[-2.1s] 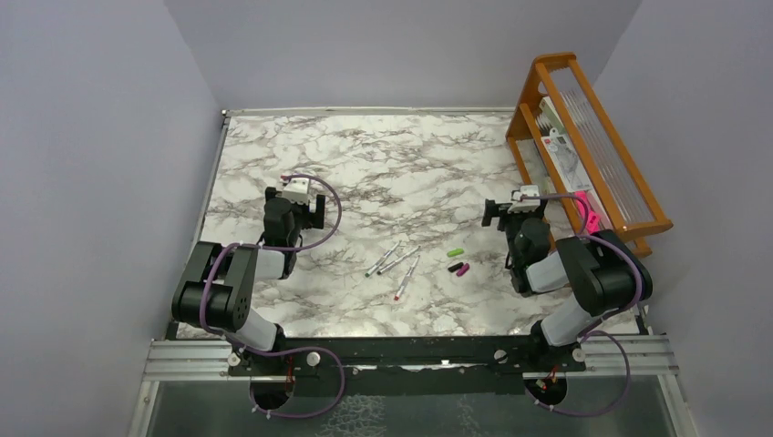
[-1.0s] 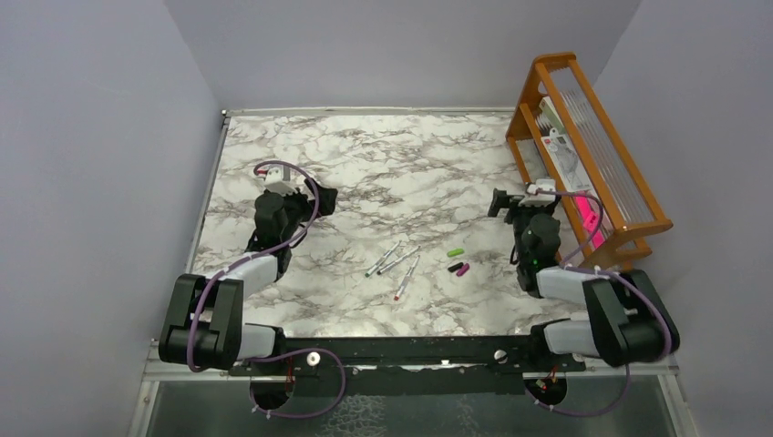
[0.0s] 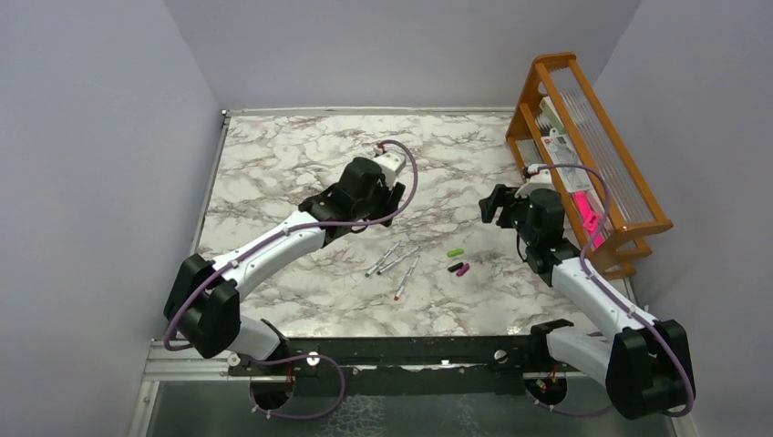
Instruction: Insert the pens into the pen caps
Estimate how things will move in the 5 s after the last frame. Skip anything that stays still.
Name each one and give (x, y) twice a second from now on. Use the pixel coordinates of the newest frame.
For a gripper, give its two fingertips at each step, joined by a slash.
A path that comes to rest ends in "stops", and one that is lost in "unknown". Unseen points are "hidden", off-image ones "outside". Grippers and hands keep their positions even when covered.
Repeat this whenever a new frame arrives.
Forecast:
white pen with green tip: (383, 258) (383, 258) (383, 258) (384, 257) (399, 247) (412, 238) (414, 236) (414, 235) (415, 232) stops
robot's left gripper: (377, 199)/(395, 209) (379, 239)/(389, 248) (378, 252)/(388, 260) (385, 257)/(386, 257) (407, 243)/(408, 244) (419, 237)/(420, 238) (423, 235)/(423, 235) (418, 228)/(428, 238) (415, 217)/(436, 241) (410, 216)/(432, 235) (418, 213)/(432, 228)
robot's right gripper: (483, 200)/(507, 201) (481, 204)/(504, 205) (480, 205)/(503, 206) (479, 206)/(502, 207) (457, 212)/(474, 210) (437, 214)/(449, 212) (416, 217)/(426, 215) (420, 215)/(422, 214) (421, 211)/(422, 211) (427, 205)/(428, 205) (427, 200)/(428, 199)

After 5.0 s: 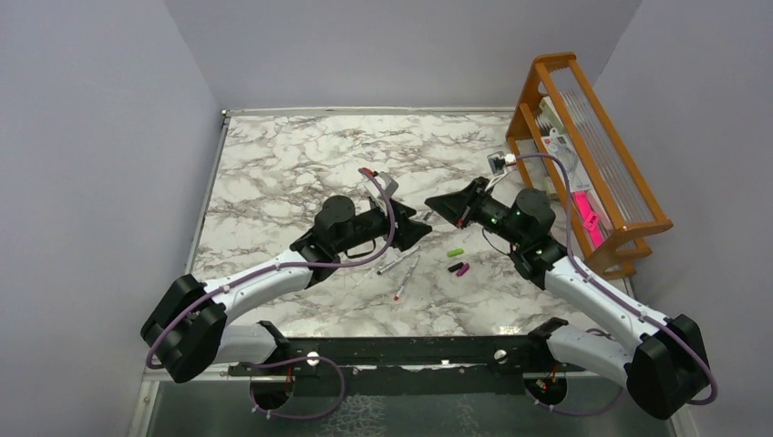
white pen with green tip: (417, 227) (418, 224) (420, 223) (416, 219) (401, 223) (394, 222) (391, 221) (390, 221) (389, 221) (392, 222) (406, 226)
green pen cap: (455, 252) (455, 252) (455, 252) (455, 252) (455, 252) (455, 252) (455, 252) (455, 252) (454, 251) (452, 245) (446, 222)
robot's left gripper: (418, 212)/(431, 227) (433, 220)/(436, 224) (438, 223)/(439, 225) (425, 222)/(426, 223) (408, 226)/(410, 228) (402, 224)/(404, 225) (399, 223)/(402, 224) (397, 222)/(400, 223) (396, 222)/(398, 223) (396, 223)/(398, 224) (419, 234)/(420, 235)
robot's right gripper: (427, 200)/(428, 199) (427, 200)/(428, 199) (427, 201)/(429, 200) (458, 194)/(469, 194) (450, 235)/(463, 237) (452, 235)/(472, 244) (449, 237)/(467, 248) (450, 243)/(464, 252) (449, 246)/(459, 252) (451, 247)/(453, 248) (444, 201)/(446, 201)

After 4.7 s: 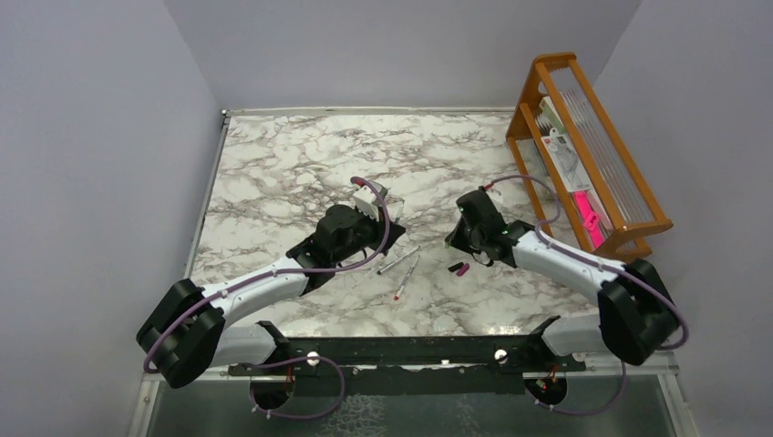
white pen with green tip: (394, 223) (414, 228) (425, 232) (427, 234) (428, 234) (428, 230) (433, 225) (441, 222) (448, 223) stops
green pen cap: (451, 241) (443, 210) (442, 193) (443, 192) (439, 194) (438, 195) (442, 196) (449, 196) (454, 197) stops
robot's left gripper: (403, 227)/(405, 228) (427, 232)/(429, 233) (435, 233)/(436, 234) (437, 235)/(438, 236) (438, 235)/(439, 236) (438, 233)/(439, 234) (444, 223)/(445, 223) (451, 219)/(452, 220) (459, 220)/(460, 221) stops
robot's right gripper: (449, 239)/(451, 240) (439, 199)/(441, 199) (443, 194)/(444, 194) (443, 192)/(444, 192) (439, 195)/(440, 195) (438, 198)/(439, 198) (439, 199)/(440, 199) (446, 198)/(447, 198) (454, 200)/(455, 200) stops

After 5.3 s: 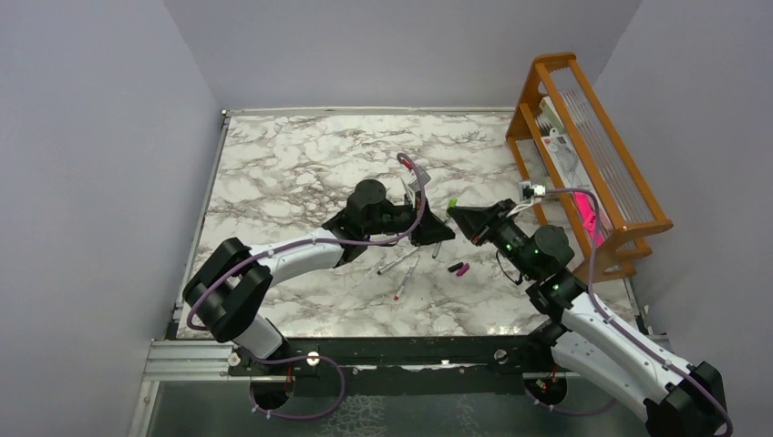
white pen with green tip: (443, 231) (426, 211) (395, 202) (377, 210) (370, 215) stops
green pen cap: (452, 206) (432, 188) (401, 179) hidden hidden hidden hidden (374, 199) stops
robot's left gripper: (453, 229)/(454, 230) (435, 210)/(436, 212) (398, 203)/(400, 203) (370, 216)/(374, 216) (363, 213)/(374, 215) (369, 207)/(388, 214) (399, 245)/(408, 255) (394, 254)/(402, 264) (398, 260)/(399, 260) (404, 247)/(404, 247) (406, 227)/(406, 227)
robot's right gripper: (449, 209)/(451, 209) (445, 222)/(452, 218) (442, 229)/(451, 227) (438, 238)/(447, 236) (438, 238)/(448, 236) (440, 236)/(449, 235) (457, 231)/(466, 230) (458, 232)/(467, 232) (459, 235)/(468, 235) (462, 249)/(481, 257) (461, 259)/(478, 265)

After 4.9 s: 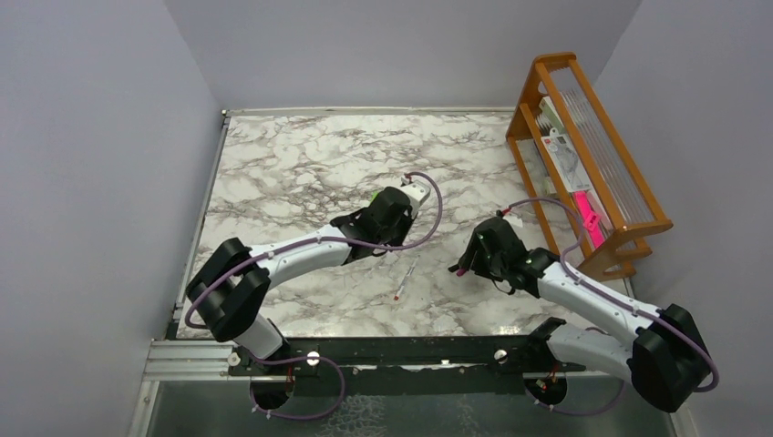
white pen with magenta tip: hidden (399, 228) (422, 239) (429, 242) (431, 243) (429, 241) (421, 234) (413, 228) (408, 223) stops
robot's left gripper: (406, 230)/(406, 231) (402, 226)/(403, 226) (426, 238)/(426, 239) (434, 249)/(435, 249) (440, 244)/(440, 245) (439, 241)/(443, 248) (442, 243)/(443, 244) (423, 230)/(424, 231) (417, 225)/(418, 226) (413, 225)/(414, 226) (409, 225)/(410, 226)
robot's right gripper: (461, 260)/(480, 267) (462, 262)/(474, 266) (449, 221)/(466, 222) (436, 225)/(449, 223) (441, 225)/(442, 225) (438, 224)/(440, 223) (437, 226)/(447, 225) (457, 246)/(482, 258) (466, 264)/(482, 274) (464, 266)/(480, 275) (464, 264)/(473, 269)

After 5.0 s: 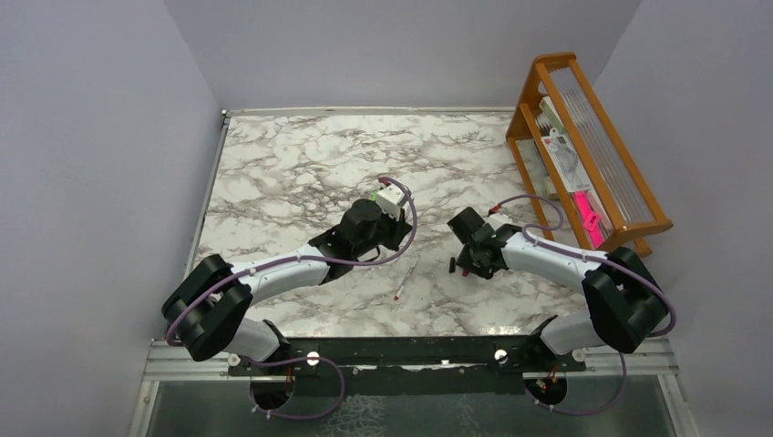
white pen with magenta tip: (405, 225) (410, 228) (424, 238) (434, 245) (436, 244) (436, 243) (437, 242) (439, 240) (442, 240) (445, 237) (447, 235)
magenta pen cap: (466, 268) (460, 253) (455, 220) (451, 201) (448, 202) (447, 205) (447, 207) (448, 213) (451, 215) (455, 213) (458, 211)
robot's left gripper: (409, 225)/(410, 226) (413, 228)/(414, 229) (437, 241)/(437, 242) (444, 251)/(445, 252) (447, 250)/(448, 251) (447, 250)/(448, 251) (447, 250)/(448, 250) (449, 243)/(450, 244) (452, 242)/(453, 243) (455, 239)/(456, 239) (457, 236)/(458, 237)
robot's right gripper: (464, 265)/(473, 269) (463, 259)/(465, 260) (457, 208)/(459, 209) (452, 196)/(453, 196) (449, 200)/(450, 200) (449, 202)/(450, 202) (448, 205)/(450, 205) (448, 212)/(449, 212) (450, 215)/(452, 214) stops

